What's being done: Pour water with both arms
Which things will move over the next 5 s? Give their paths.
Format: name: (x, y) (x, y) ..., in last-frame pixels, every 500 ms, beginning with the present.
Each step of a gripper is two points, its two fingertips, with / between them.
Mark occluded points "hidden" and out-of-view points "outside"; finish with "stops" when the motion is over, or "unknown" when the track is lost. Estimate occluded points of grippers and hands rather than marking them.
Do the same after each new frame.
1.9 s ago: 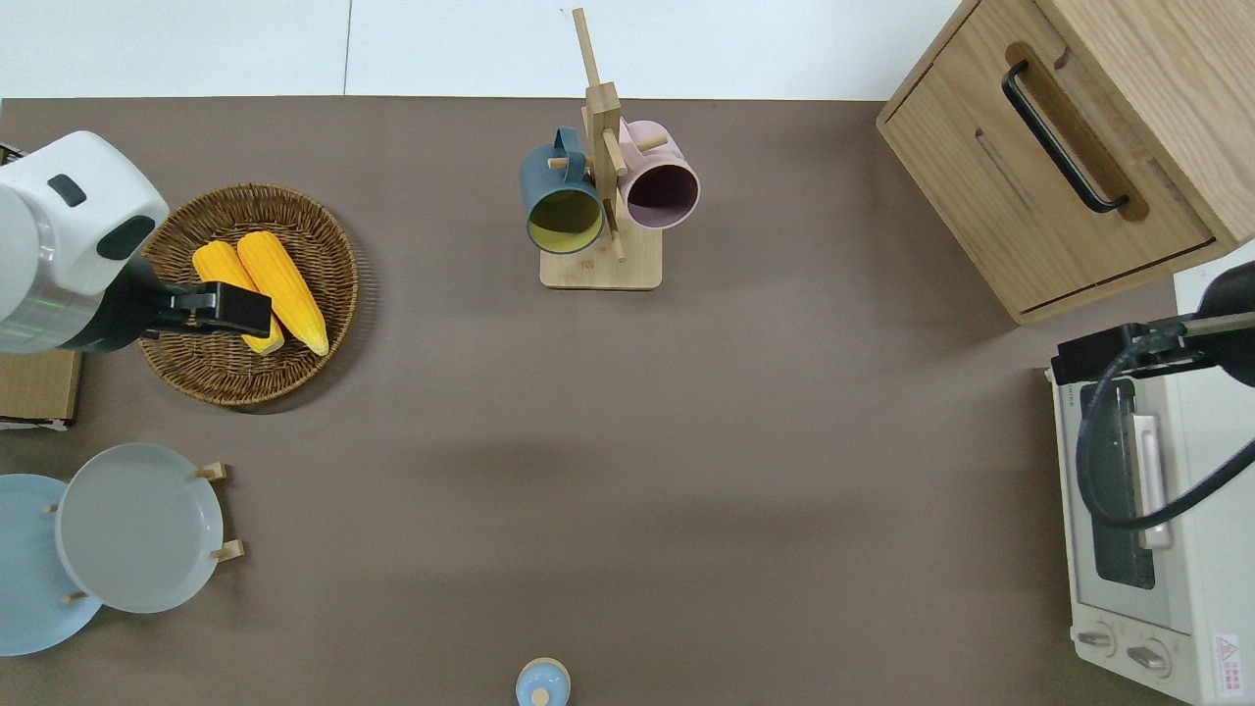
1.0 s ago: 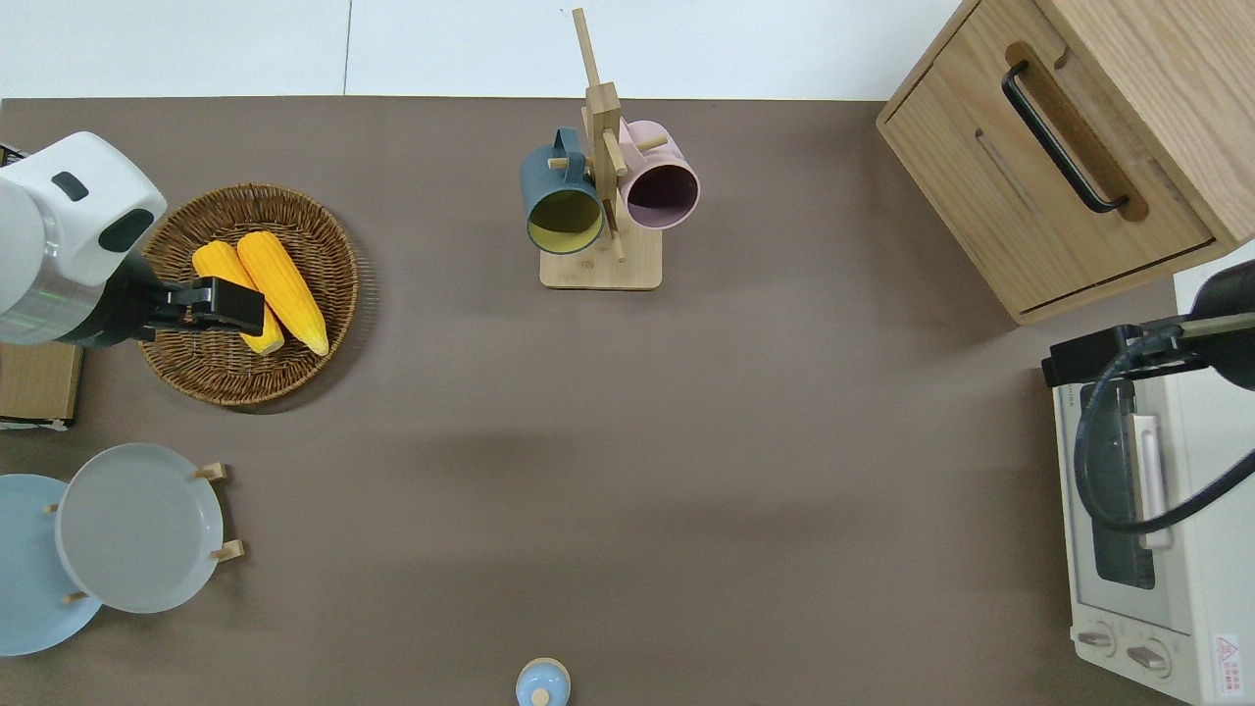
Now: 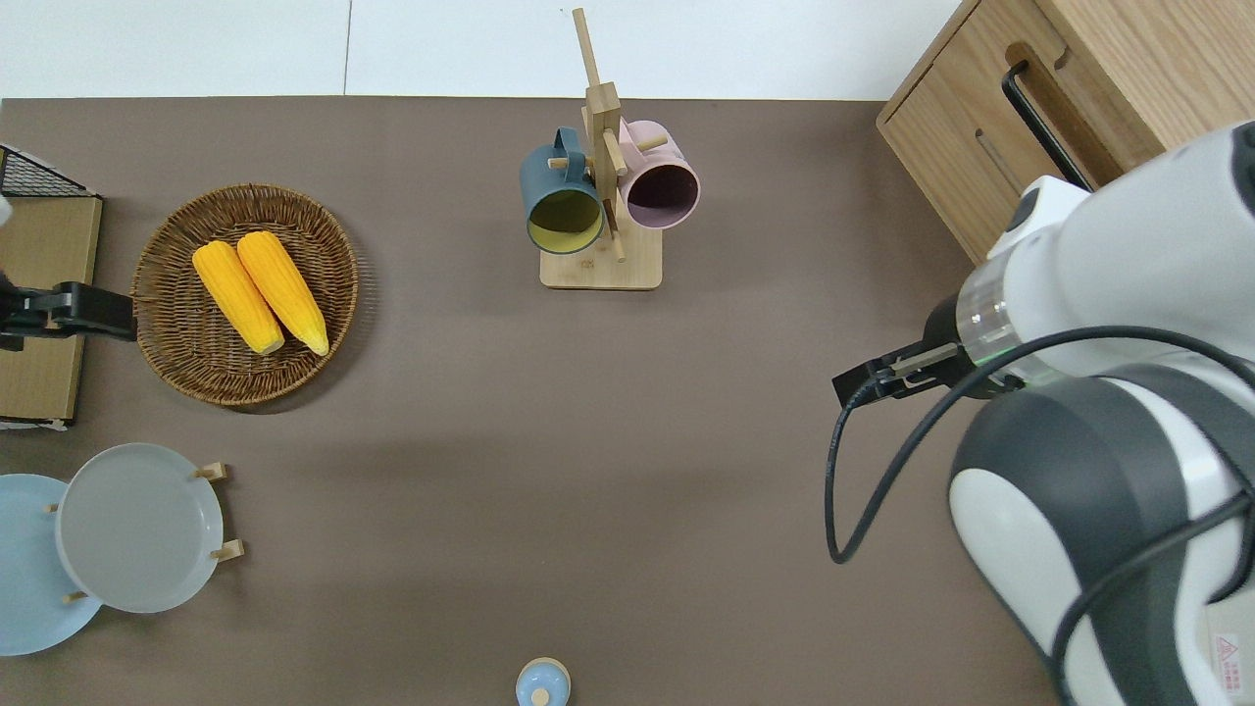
pink mug: (657, 176) (657, 176) (657, 176) (657, 176) (657, 176) (657, 174) (656, 173) (660, 170) (671, 163) (702, 150) (757, 141)
left gripper: (135, 329)/(135, 304) (41, 355)/(41, 337) outside outside outside outside outside outside outside outside outside
right gripper: (841, 398)/(835, 380) (742, 367)/(736, 349) (696, 312)/(690, 294) (677, 268)/(669, 249) (674, 235)/(672, 224) (668, 213)/(680, 219) (664, 199)/(683, 214) (669, 196)/(687, 209) (681, 189)/(697, 204) (717, 175)/(732, 193) (777, 164)/(791, 183)

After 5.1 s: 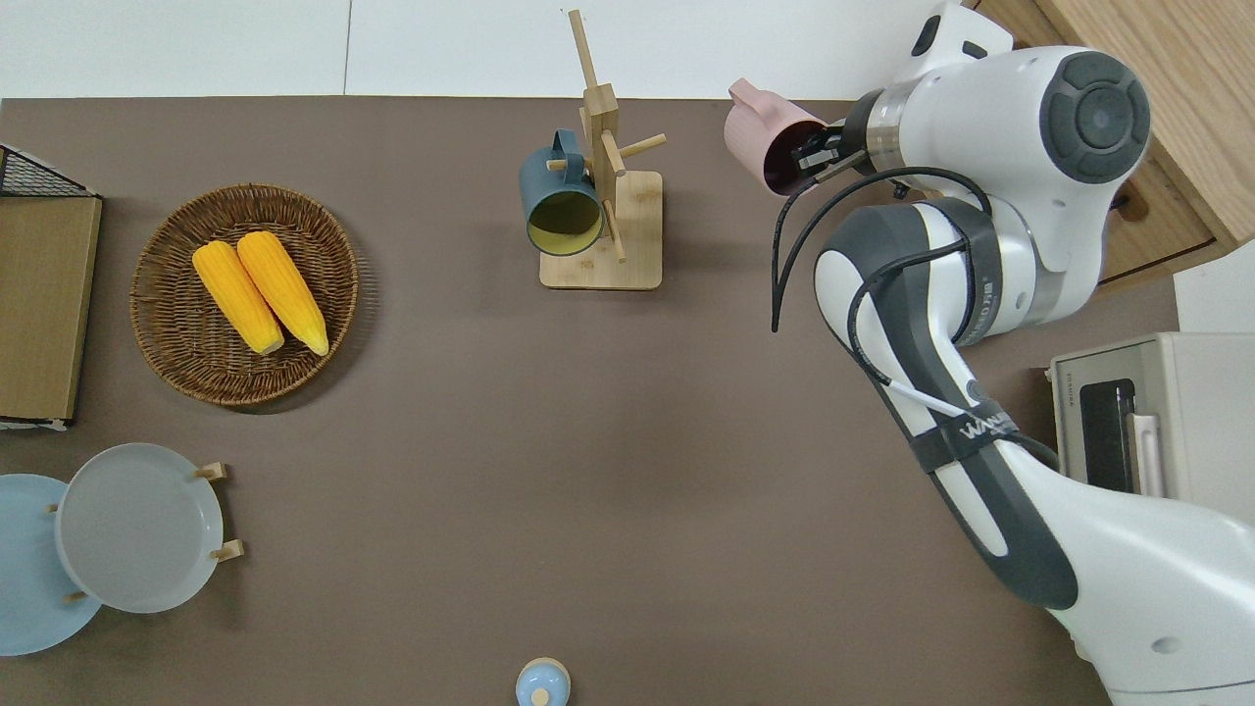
pink mug: (773, 139) (806, 204) (781, 329) (627, 420) (502, 467) (449, 456) (447, 450) stops
clear bottle with metallic end: hidden hidden hidden hidden hidden (40, 343) (100, 388) (160, 434) (178, 451) (232, 482) (304, 506)
left gripper: outside outside outside outside outside (18, 357)/(26, 315) (86, 398)/(95, 361) (155, 439)/(165, 407) (173, 455)/(182, 426) (235, 488)/(245, 461) (314, 514)/(326, 484)
right gripper: (794, 161)/(808, 180) (822, 220)/(836, 237) (792, 338)/(807, 345) (632, 417)/(640, 400) (504, 459)/(511, 440) (449, 445)/(453, 426) (440, 428)/(445, 407) (431, 410)/(437, 388) (512, 367)/(522, 331) (717, 336)/(726, 295) (929, 314)/(937, 280)

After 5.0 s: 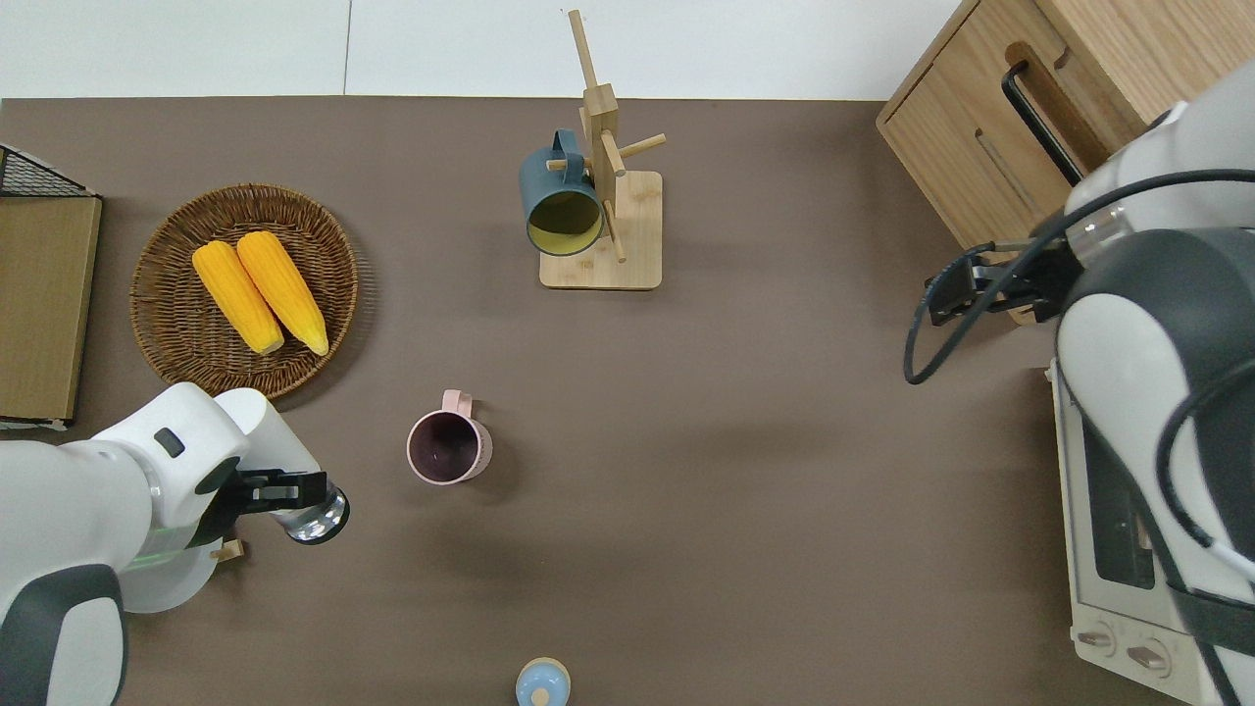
clear bottle with metallic end: (304, 506) (348, 535) (392, 563) (430, 583) (438, 575) (440, 568) (435, 564) (429, 561) stops
left gripper: (314, 514)/(326, 484) (359, 543)/(375, 514) (405, 573)/(424, 543) (438, 591)/(463, 563) (429, 575)/(472, 552) (418, 562)/(474, 542) (410, 555)/(473, 537) (402, 549)/(472, 531) (400, 547)/(471, 527) (400, 544)/(471, 522) (406, 542)/(471, 516)
right gripper: (929, 314)/(937, 280) (976, 329)/(984, 297) (1022, 345)/(1030, 314) (1053, 355)/(1061, 326) stops

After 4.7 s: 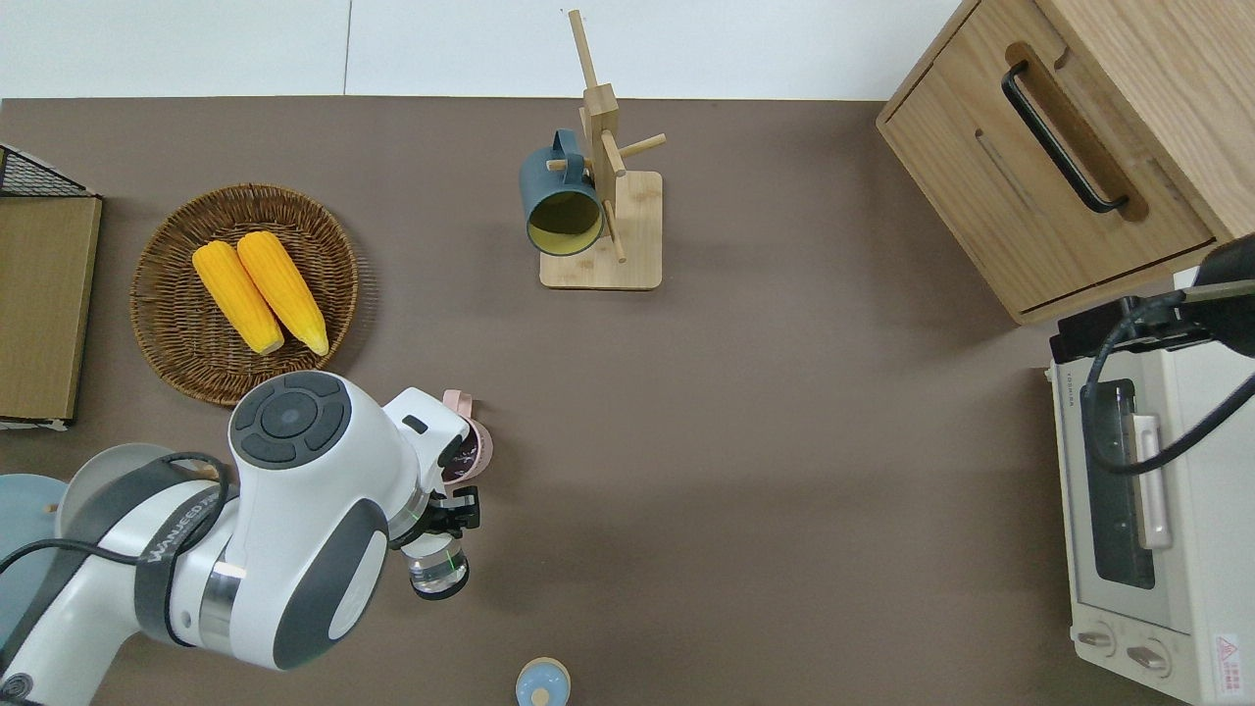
clear bottle with metallic end: (433, 545) (430, 560) (351, 521) (268, 479) hidden hidden hidden hidden hidden hidden hidden
left gripper: (404, 535)/(475, 508) (408, 548)/(467, 523) (334, 516)/(379, 486) (255, 480)/(285, 445) outside outside outside outside outside outside outside

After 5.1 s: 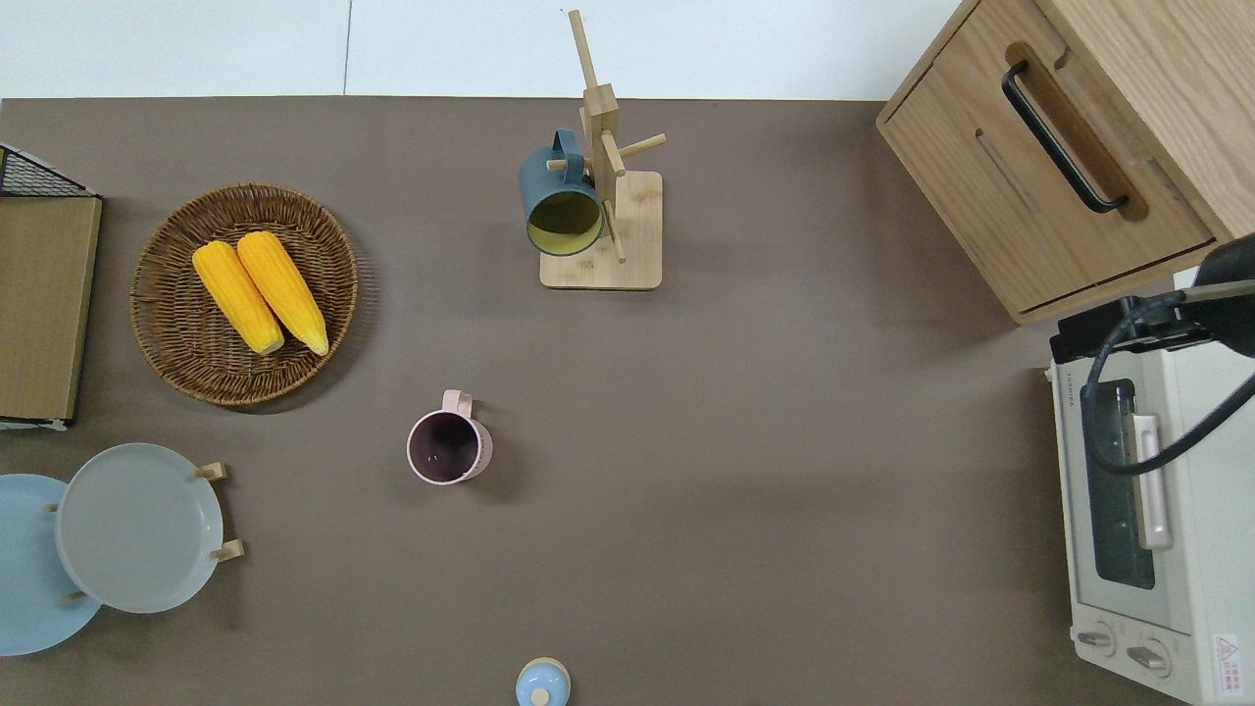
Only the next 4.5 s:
left gripper: outside outside outside outside outside outside outside (45, 333)/(43, 314) (118, 329)/(116, 306) (190, 326)/(188, 298)

